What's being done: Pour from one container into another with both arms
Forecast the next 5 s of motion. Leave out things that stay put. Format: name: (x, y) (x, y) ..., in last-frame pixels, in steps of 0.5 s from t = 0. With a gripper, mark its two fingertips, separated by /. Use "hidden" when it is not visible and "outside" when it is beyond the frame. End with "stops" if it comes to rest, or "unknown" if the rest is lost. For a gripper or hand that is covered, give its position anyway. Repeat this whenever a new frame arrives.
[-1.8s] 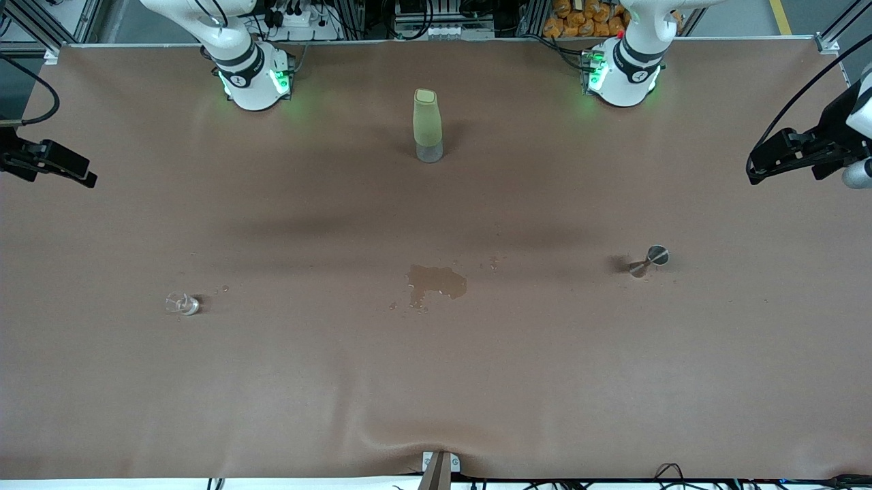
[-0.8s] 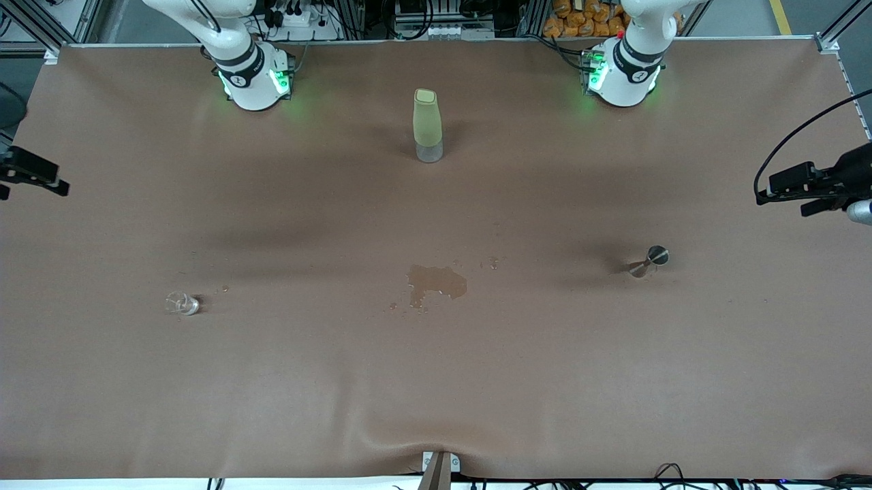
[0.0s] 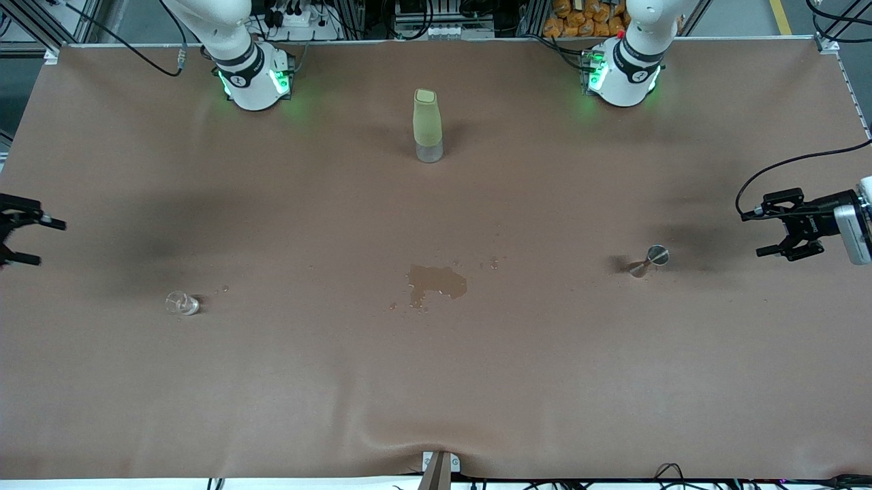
robot's left gripper: (742, 220)/(757, 253) (717, 215)/(725, 253) (698, 225)/(704, 257) (678, 233)/(683, 259) (662, 240)/(668, 265) (658, 245)/(663, 270) (654, 249)/(659, 271) (645, 252)/(649, 274) stops
robot's right gripper: (41, 260)/(65, 228) (106, 281)/(117, 244) (133, 297)/(142, 258) (143, 309)/(156, 272) (144, 320)/(160, 284) (161, 319)/(176, 285) (173, 319)/(187, 285) (185, 318)/(198, 284) (194, 318)/(205, 284) stops

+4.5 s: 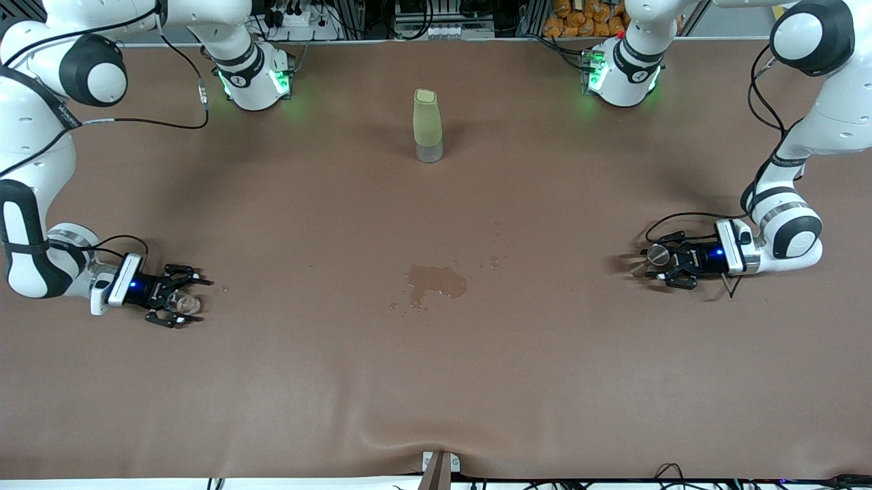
small clear glass: (187, 304) (188, 302) (189, 300) (191, 298) (189, 296) (188, 294) (187, 299) (188, 318) (218, 340) (262, 339) (305, 335)
metal jigger: (650, 261) (652, 263) (654, 265) (656, 267) (664, 276) (673, 284) (680, 291) (686, 293) (677, 294) (629, 301) (581, 309)
robot's left gripper: (642, 254)/(646, 274) (641, 256)/(645, 274) (640, 261)/(642, 269) (648, 267)/(649, 274) (660, 280)/(661, 289) (664, 284)/(665, 293) (670, 286)/(672, 294) (676, 288)/(677, 297) (668, 289)/(669, 297) (632, 294)/(632, 303) (575, 304)/(575, 313)
robot's right gripper: (195, 318)/(207, 284) (193, 317)/(204, 284) (194, 314)/(204, 285) (201, 310)/(208, 292) (205, 304)/(207, 299) (207, 303)/(208, 297) (210, 300)/(211, 295) (215, 323)/(216, 317) (250, 344)/(251, 337) (302, 348)/(303, 341) (334, 338)/(334, 330)

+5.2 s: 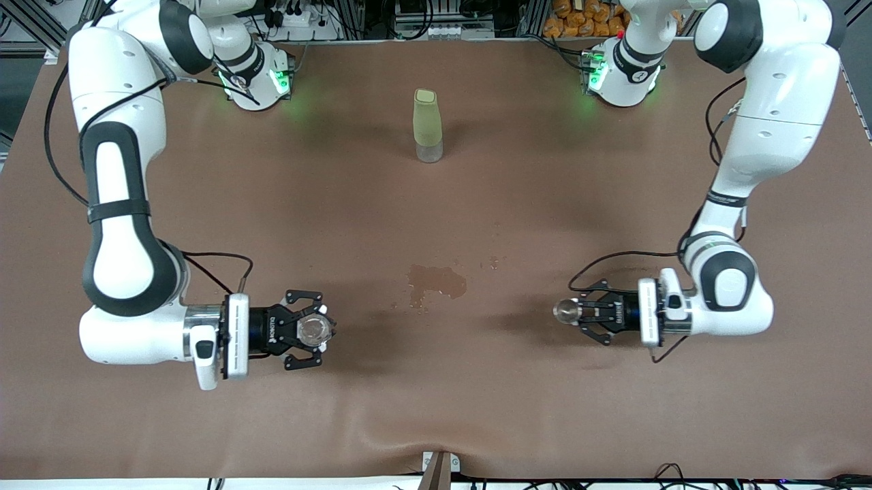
small clear glass: (316, 329) (349, 305) (372, 289) (394, 282) (416, 276) (434, 271) stops
metal jigger: (565, 312) (505, 313) (484, 314) (470, 311) (457, 309) (447, 306) stops
robot's left gripper: (559, 307)/(559, 316) (499, 308)/(499, 318) (477, 312)/(478, 321) (466, 315)/(467, 325) (460, 312)/(461, 322) (446, 306)/(447, 315) (450, 313)/(451, 322) (443, 311)/(445, 320) stops
robot's right gripper: (345, 331)/(345, 323) (374, 311)/(374, 303) (398, 292)/(399, 283) (428, 276)/(430, 268) (442, 275)/(445, 267) (451, 270)/(455, 264) stops

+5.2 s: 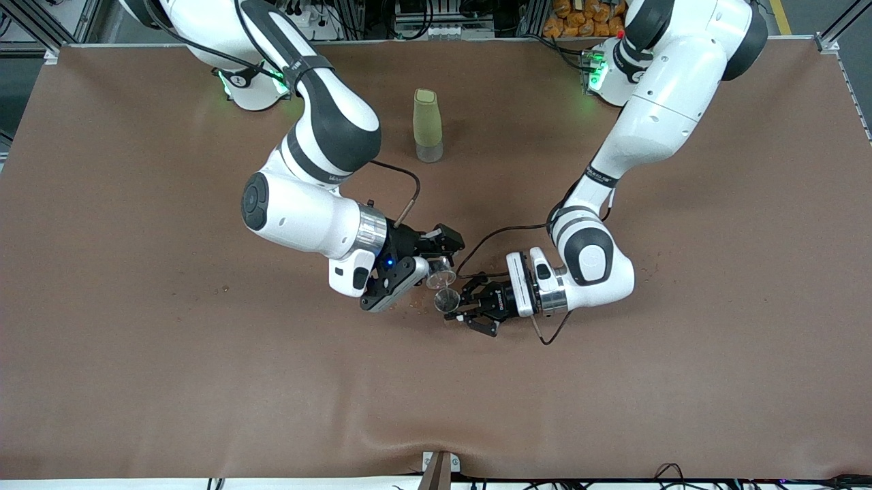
metal jigger: (447, 301) (445, 298) (443, 295) (443, 295) (441, 294) (440, 292) (438, 290) stops
robot's left gripper: (443, 308)/(444, 316) (441, 305)/(442, 314) (438, 302)/(439, 311) (438, 301)/(439, 310) (438, 300)/(439, 309) (434, 296)/(434, 305) (432, 296)/(433, 305) stops
robot's right gripper: (452, 268)/(458, 264) (453, 267)/(458, 263) (450, 267)/(456, 264) (447, 261)/(453, 258) (445, 261)/(451, 258) (443, 261)/(449, 259) (441, 254)/(446, 252) stops

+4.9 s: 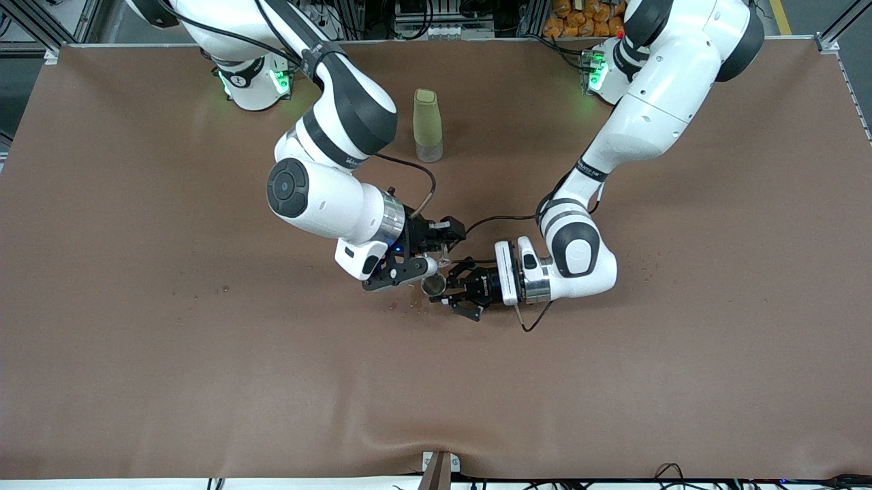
small clear glass: (440, 256) (438, 261) (435, 265) (359, 302) (284, 339) (216, 362) (176, 339) (150, 321) (176, 320) (188, 320) (188, 320)
metal jigger: (433, 286) (440, 290) (460, 305) (518, 309) (575, 314) (623, 314) (639, 300) (652, 288) stops
robot's left gripper: (428, 290)/(429, 299) (432, 293)/(433, 302) (454, 308)/(456, 317) (490, 317)/(492, 327) (564, 320)/(567, 329) (620, 313)/(623, 321) (637, 295)/(640, 303) (643, 287)/(645, 295) (643, 280)/(648, 297) (658, 264)/(665, 299) (691, 255)/(697, 289)
robot's right gripper: (445, 248)/(451, 246) (442, 253)/(448, 251) (443, 258)/(449, 257) (407, 297)/(412, 294) (324, 347)/(329, 342) (231, 366)/(235, 360) (168, 337)/(171, 331) (175, 324)/(176, 318) (202, 326)/(204, 320) (212, 326)/(213, 320) (203, 337)/(212, 307)

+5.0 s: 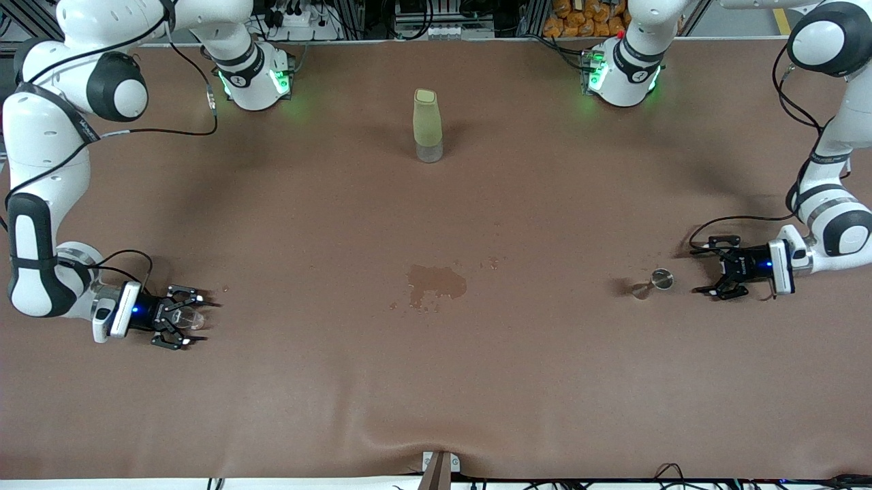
robot's left gripper: (692, 255)/(697, 289) (734, 256)/(738, 291) (770, 255)/(779, 288) (774, 245)/(801, 272) (764, 232)/(803, 252) (746, 215)/(787, 225) (724, 205)/(778, 203) (764, 205)/(820, 196) (802, 206)/(857, 192) (812, 198)/(868, 183) (825, 192)/outside
robot's right gripper: (203, 337)/(212, 307) (189, 344)/(201, 308) (157, 344)/(169, 306) (109, 339)/(123, 297) (59, 307)/(96, 271) (27, 246)/(78, 235) (41, 180)/(96, 185) (34, 170)/(90, 174) (13, 171)/(71, 174) (10, 166)/(68, 168) (12, 163)/(69, 166)

